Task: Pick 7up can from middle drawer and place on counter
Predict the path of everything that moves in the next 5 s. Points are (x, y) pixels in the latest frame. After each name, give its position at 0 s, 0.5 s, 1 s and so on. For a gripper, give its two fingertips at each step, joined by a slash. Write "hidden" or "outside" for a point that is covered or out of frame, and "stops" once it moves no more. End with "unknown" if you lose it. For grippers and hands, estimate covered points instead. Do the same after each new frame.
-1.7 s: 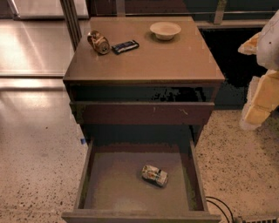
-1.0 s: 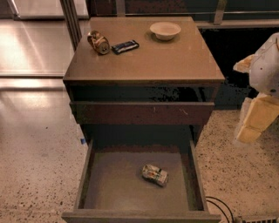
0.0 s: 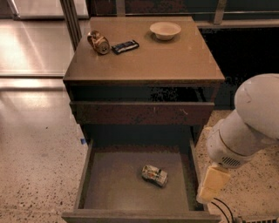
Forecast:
robot gripper with yellow fingers: (202, 201)/(205, 130) (192, 204)/(197, 136) (183, 206)/(188, 143) (173, 207)/(180, 148) (165, 206)/(170, 152) (157, 204)/(162, 153) (153, 199)/(160, 152) (150, 195)/(158, 152) (148, 198)/(158, 157) (145, 202)/(156, 161) (141, 205)/(152, 163)

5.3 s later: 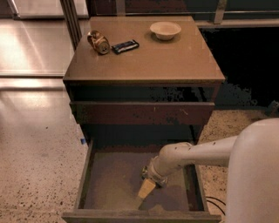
crushed white and green 7up can: (155, 176) (155, 176) (155, 176) (155, 176) (155, 176) (152, 178) (152, 179) (151, 172) (146, 165) (141, 153) (138, 136)
robot gripper with yellow fingers: (140, 199)/(152, 159) (140, 192)/(153, 154) (143, 192)/(155, 155) (145, 197)/(157, 160) (147, 194)/(157, 165) (149, 187)/(155, 172) (149, 186)/(155, 173) (147, 180)/(153, 166) (143, 175)/(149, 159) (138, 161)/(144, 145) (134, 144)/(141, 128)

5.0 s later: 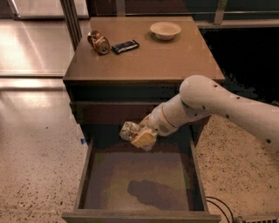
crushed white and green 7up can: (138, 136) (138, 133) (134, 119) (131, 99) (132, 78) (133, 57) (134, 50) (140, 47) (144, 43) (144, 49) (140, 58)
robot gripper with yellow fingers: (134, 144)/(141, 128) (134, 141)/(140, 124) (129, 128)/(136, 110) (126, 108)/(133, 90) (128, 87)/(134, 69) (130, 66)/(136, 48) (130, 59)/(136, 41) (136, 56)/(142, 39) (140, 52)/(146, 35) (139, 57)/(146, 42) (136, 67)/(143, 52)

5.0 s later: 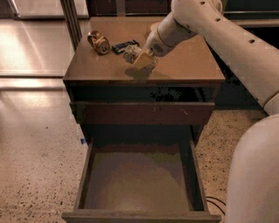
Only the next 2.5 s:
crushed white and green 7up can: (140, 58) (144, 57) (146, 58) (145, 61) stops

